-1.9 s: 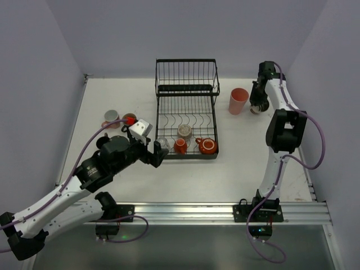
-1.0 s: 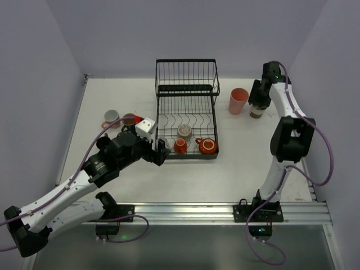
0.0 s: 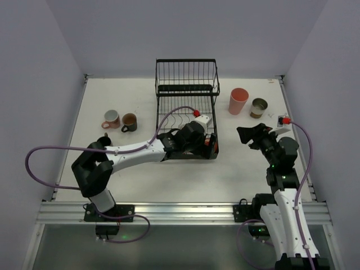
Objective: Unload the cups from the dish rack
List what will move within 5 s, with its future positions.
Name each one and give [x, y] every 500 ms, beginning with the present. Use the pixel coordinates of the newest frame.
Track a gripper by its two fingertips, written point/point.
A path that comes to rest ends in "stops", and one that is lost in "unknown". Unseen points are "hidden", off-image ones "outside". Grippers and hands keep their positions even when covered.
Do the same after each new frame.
round red-orange patterned mug: [207, 146] [207, 146] [207, 146] [207, 143] [209, 124] [210, 128] [211, 130] [217, 134] [229, 131] [243, 119] [266, 131]
robot's left gripper: [197, 144]/[213, 151] [199, 144]/[216, 151] [199, 142]/[216, 149] [197, 140]/[213, 148] [203, 121]/[219, 130] [207, 126]/[219, 139] [203, 125]/[215, 137] [215, 134]/[224, 147] [212, 134]/[223, 148] [170, 131]/[188, 143] [150, 139]/[169, 150]
robot's right gripper: [238, 127]/[248, 130] [236, 130]/[245, 132] [234, 130]/[243, 132] [233, 131]/[242, 132] [227, 131]/[232, 132] [221, 135]/[223, 133] [226, 141]/[226, 135] [223, 140]/[220, 135] [222, 136]/[222, 135] [236, 116]/[237, 116] [259, 128]/[260, 129]

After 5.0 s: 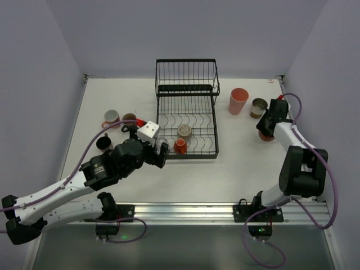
small orange mug: [181, 146] [181, 146] [181, 146] hidden hidden hidden [181, 145] [186, 133] [191, 136] [201, 133] [220, 122]
robot's left gripper: [150, 139]/[169, 150] [153, 142]/[171, 154] [161, 144]/[179, 155] [175, 144]/[190, 153] [175, 137]/[190, 145] [176, 138]/[187, 143] [176, 140]/[186, 145] [178, 125]/[189, 130] [187, 128]/[195, 133] [189, 127]/[196, 132] [176, 126]/[191, 134]
robot's right gripper: [259, 128]/[260, 128] [261, 128]/[264, 129] [260, 116]/[273, 124] [242, 126]/[252, 130] [232, 129]/[241, 132] [228, 131]/[237, 133] [228, 132]/[237, 133] [212, 132]/[218, 132] [199, 131]/[200, 131] [196, 129]/[196, 129] [213, 120]/[213, 120]

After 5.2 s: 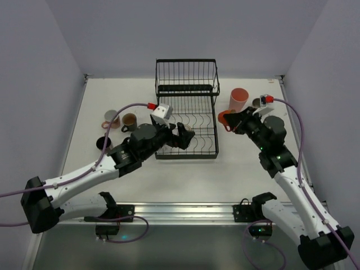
small orange mug: [227, 119] [234, 127] [232, 127] [231, 128] [231, 128] [227, 127] [223, 127] stops
speckled beige cup: [184, 132] [184, 132] hidden hidden hidden hidden hidden hidden [193, 126] [195, 127] [197, 129]
robot's left gripper: [176, 125]/[194, 132] [172, 129]/[191, 136] [173, 129]/[190, 136] [176, 128]/[193, 135] [177, 128]/[193, 135] [177, 128]/[193, 135] [179, 128]/[192, 135] [178, 121]/[191, 127] [193, 125]/[201, 133] [190, 121]/[198, 130] [196, 127]/[202, 137]
robot's right gripper: [225, 115]/[225, 115] [232, 122]/[232, 122] [228, 122]/[229, 122] [227, 121]/[230, 121] [223, 121]/[230, 121] [217, 121]/[224, 122] [218, 116]/[226, 116] [207, 131]/[216, 132] [200, 131]/[202, 132] [207, 136]/[208, 135] [205, 133]/[204, 131]

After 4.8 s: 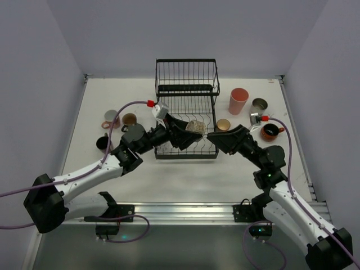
speckled beige cup: [196, 128] [200, 131] [218, 126] [237, 134] [245, 131] [245, 133] [246, 134] [246, 134] [246, 134] hidden [246, 134]
clear glass tumbler: [163, 144] [163, 144] hidden [163, 144] [163, 144] hidden hidden hidden hidden hidden [192, 129]
robot's left gripper: [193, 125]/[201, 134] [200, 130]/[205, 140] [174, 124]/[189, 134] [149, 139]/[169, 143] [148, 141]/[167, 144] [153, 141]/[170, 146] [156, 142]/[171, 146] [156, 138]/[170, 142] [161, 137]/[171, 140] [164, 132]/[174, 134] [182, 120]/[190, 123]
robot's right gripper: [208, 136]/[208, 133] [199, 130]/[199, 130] [209, 122]/[210, 122] [236, 135]/[237, 135] [240, 127]/[241, 127] [239, 129]/[243, 131] [236, 119]/[246, 124] [224, 123]/[234, 127] [220, 123]/[230, 125] [214, 129]/[222, 130] [200, 132]/[203, 131]

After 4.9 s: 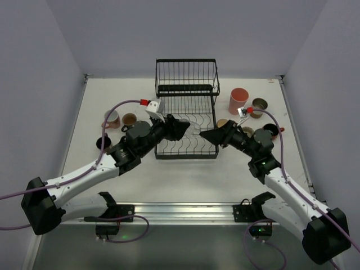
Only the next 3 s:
clear glass tumbler: [191, 129] [196, 132] [211, 133] hidden [234, 153] stops
robot's left gripper: [180, 120]/[189, 123] [187, 120]/[194, 122] [176, 122]/[191, 128] [152, 132]/[170, 141] [143, 134]/[163, 142] [143, 134]/[162, 142] [129, 114]/[151, 122]
robot's right gripper: [200, 133]/[204, 132] [198, 132]/[198, 132] [205, 133]/[206, 133] [230, 149]/[231, 149] [228, 153]/[230, 153] [221, 144]/[239, 146] [277, 133]/[294, 130]

